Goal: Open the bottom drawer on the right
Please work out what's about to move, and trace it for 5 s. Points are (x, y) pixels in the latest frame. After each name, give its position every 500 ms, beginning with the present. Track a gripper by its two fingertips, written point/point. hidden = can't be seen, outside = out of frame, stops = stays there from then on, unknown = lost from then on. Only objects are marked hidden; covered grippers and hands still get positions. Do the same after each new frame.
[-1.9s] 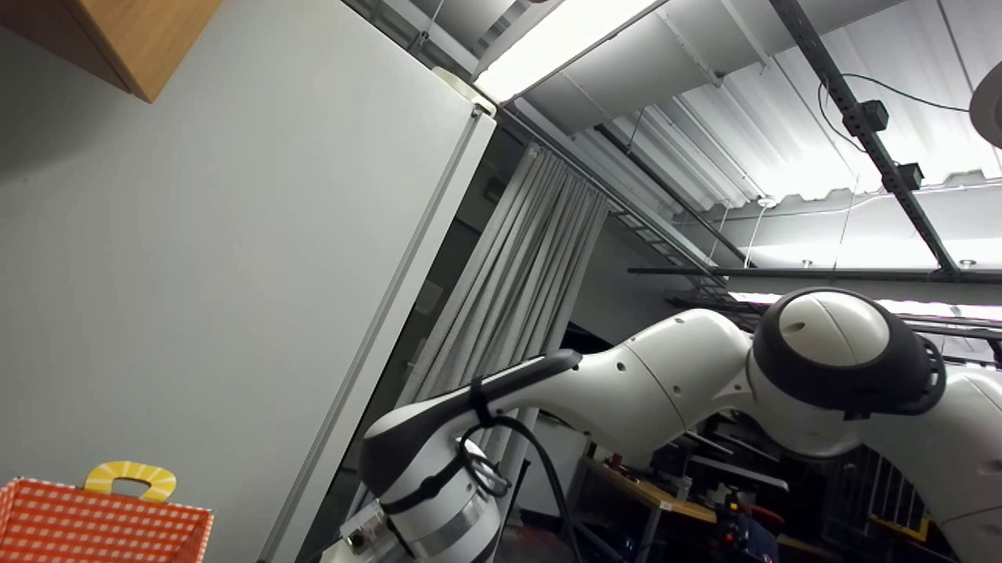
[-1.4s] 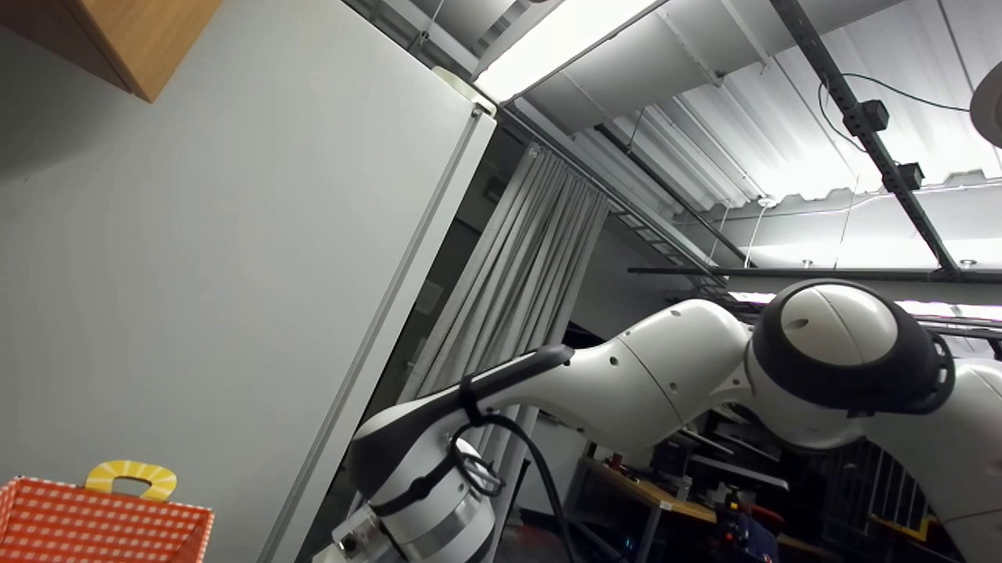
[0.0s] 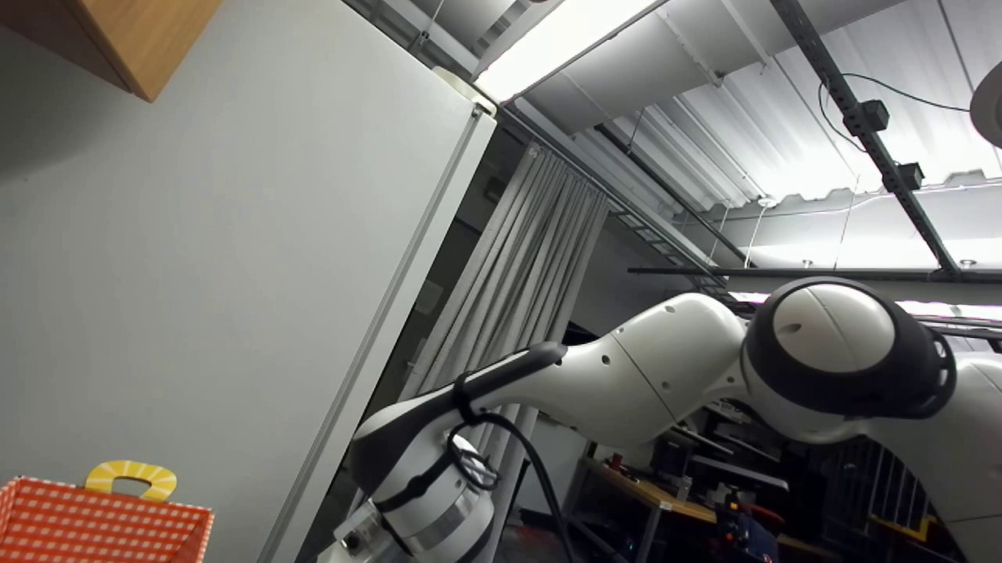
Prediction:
gripper: outside outside outside outside outside outside outside (364, 561)/(363, 561) (330, 519)/(329, 518) (341, 496)/(330, 481) (373, 495)/(345, 448)

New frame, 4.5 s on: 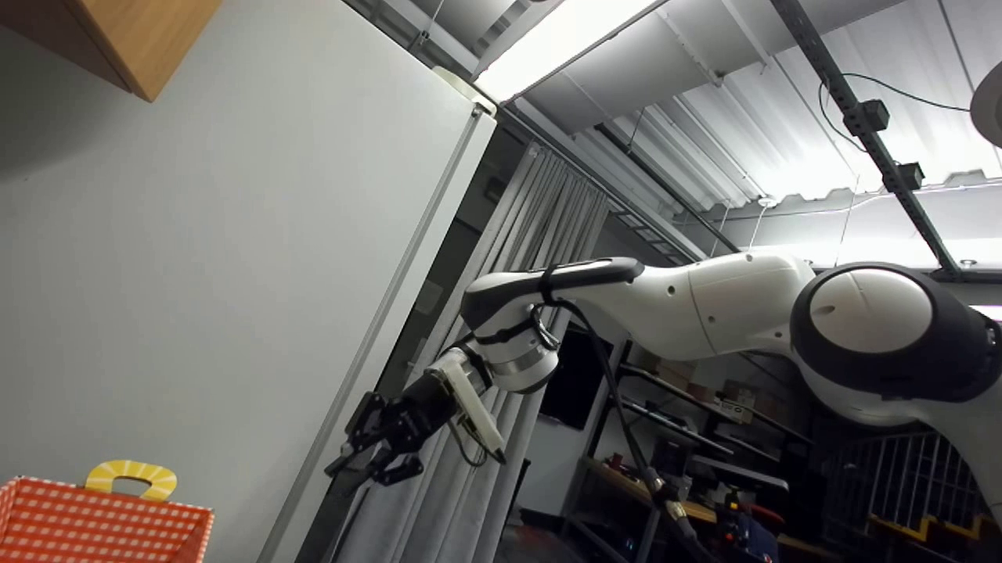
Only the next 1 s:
gripper: (343, 496)/(331, 478) (375, 495)/(346, 446) (391, 490)/(359, 435)

